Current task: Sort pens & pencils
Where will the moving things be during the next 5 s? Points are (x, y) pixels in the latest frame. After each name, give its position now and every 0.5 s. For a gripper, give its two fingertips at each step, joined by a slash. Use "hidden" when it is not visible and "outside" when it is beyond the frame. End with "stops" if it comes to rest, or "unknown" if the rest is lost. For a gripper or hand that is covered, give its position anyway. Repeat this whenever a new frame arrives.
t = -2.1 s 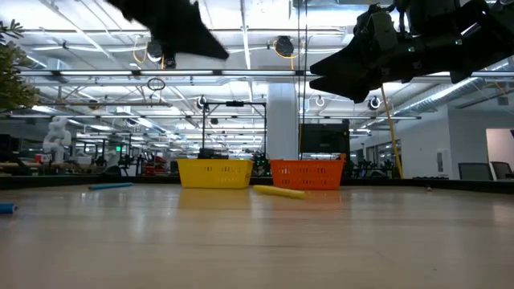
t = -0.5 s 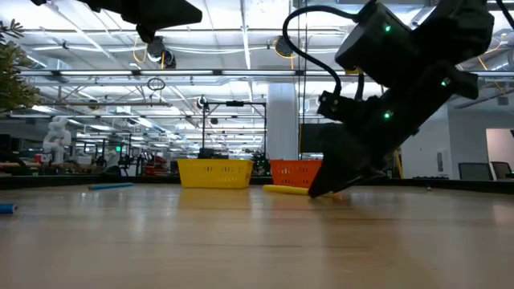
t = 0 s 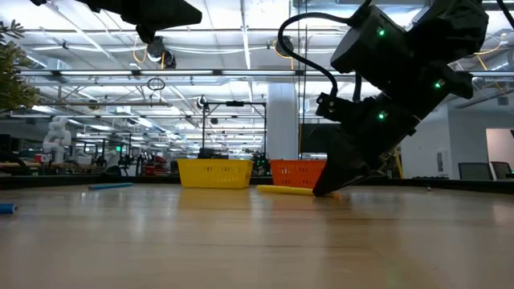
yellow pen: (296, 191) (291, 181) (266, 118) (242, 54) (234, 33) (228, 31) (230, 30) (231, 28) (221, 34) (199, 195) (197, 196)
robot's left gripper: (202, 18)/(202, 16) (201, 18)/(201, 16) (198, 30)/(198, 28) (180, 27)/(180, 25) (192, 39)/(185, 20) (234, 54)/(235, 27) (233, 37)/(235, 18) (233, 31)/(234, 23) (244, 41)/(247, 26) (233, 33)/(234, 29) (204, 70)/(200, 61)
robot's right gripper: (341, 206)/(342, 206) (324, 181)/(324, 181) (288, 135)/(288, 136) (263, 71)/(264, 71) (255, 53)/(255, 53) (248, 54)/(248, 55) (248, 53)/(248, 54) (247, 52)/(248, 53) (246, 56)/(247, 57) (247, 61)/(247, 61) (266, 69)/(266, 69)

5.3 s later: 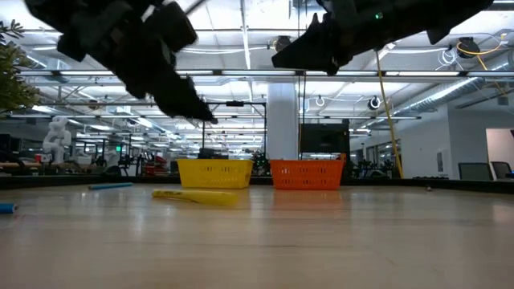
yellow pen: (195, 196) (195, 197) (191, 197) (190, 197) (185, 196) (162, 197) (162, 197) (163, 196) (165, 197) (169, 185) (218, 146)
robot's left gripper: (213, 122)/(199, 108) (231, 176)/(216, 182) (230, 200)/(215, 208) (232, 154)/(218, 157) (237, 190)/(227, 199) (217, 171)/(205, 174) (177, 159)/(176, 152) (150, 193)/(152, 192) (143, 203)/(143, 205) (139, 197)/(138, 198) (174, 127)/(174, 127)
robot's right gripper: (278, 63)/(279, 64) (283, 69)/(286, 73) stops

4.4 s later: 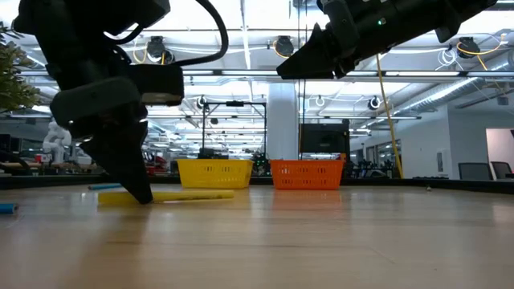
yellow pen: (165, 197) (183, 136) (359, 185) (424, 189) (429, 189) (425, 189) (422, 189) (416, 189) (419, 189) stops
robot's left gripper: (138, 203)/(138, 204) (167, 139)/(167, 139) (192, 114)/(192, 114) (214, 101)/(214, 101) (214, 83)/(214, 83) stops
robot's right gripper: (284, 71)/(287, 76) (284, 71)/(287, 76) (284, 73)/(288, 77) (334, 109)/(341, 110) (410, 155)/(421, 152) (425, 184)/(438, 182) (416, 179)/(425, 178) (410, 177)/(417, 177) (414, 170)/(421, 170) (407, 172)/(415, 172) (408, 173)/(422, 174)

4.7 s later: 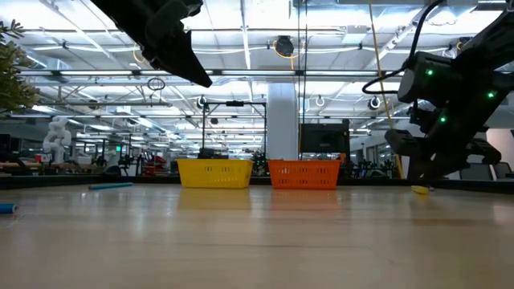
yellow pen: (420, 189) (424, 189) (429, 189) (417, 188) (400, 177) (376, 145) (334, 96) (279, 65) (257, 48) (254, 48) (254, 53)
robot's left gripper: (211, 85)/(211, 85) (211, 85)/(211, 85) (211, 85)/(211, 85) (211, 85)/(211, 85) (206, 90)/(206, 89) (190, 64)/(190, 63) (187, 42)/(187, 41) (197, 53)/(197, 51) (244, 64)/(245, 46) (266, 59)/(270, 39) (267, 58)/(268, 52)
robot's right gripper: (412, 174)/(423, 174) (410, 175)/(423, 176) (415, 186)/(427, 186) (411, 185)/(413, 185) (388, 176)/(389, 177) (368, 145)/(369, 145) (322, 83)/(322, 84) (265, 52)/(265, 53) (245, 43)/(245, 44) (246, 35)/(246, 36) (246, 35)/(246, 37)

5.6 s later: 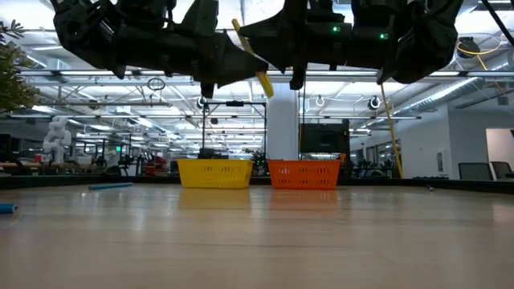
yellow pen: (253, 58) (219, 56) (186, 53) (202, 95) hidden hidden hidden hidden hidden hidden hidden
robot's left gripper: (265, 69)/(266, 66) (222, 61)/(223, 59) (194, 63)/(194, 61) (212, 108)/(213, 108) (215, 158)/(216, 159) (208, 151)/(211, 157) (207, 76)/(212, 72) (172, 57)/(171, 48) (166, 55)/(165, 46) stops
robot's right gripper: (244, 36)/(246, 45) (288, 33)/(294, 59) (324, 42)/(326, 66) (323, 44)/(326, 67) (323, 48)/(326, 71) (323, 48)/(326, 71) (323, 48)/(326, 71) (323, 48)/(326, 70) (322, 56)/(326, 78) (346, 105)/(367, 107) (412, 146)/(435, 142)

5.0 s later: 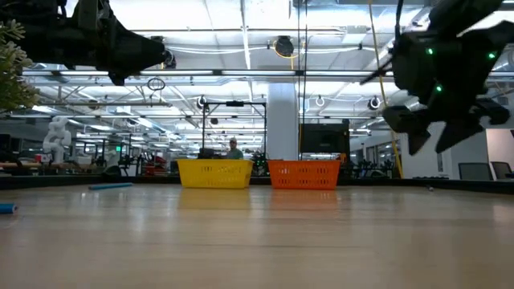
blue pencil: (430, 189) (432, 189) (433, 189) (421, 188) (412, 188) (402, 188) (393, 189) stops
robot's right gripper: (412, 146)/(435, 142) (420, 178)/(441, 179) (433, 187)/(444, 187) (442, 190)/(443, 190) (442, 187)/(442, 187) (433, 174)/(433, 174) (397, 159)/(397, 159) (395, 169)/(400, 171) (320, 51)/(324, 58) (348, 77)/(352, 77) (406, 134)/(410, 132)

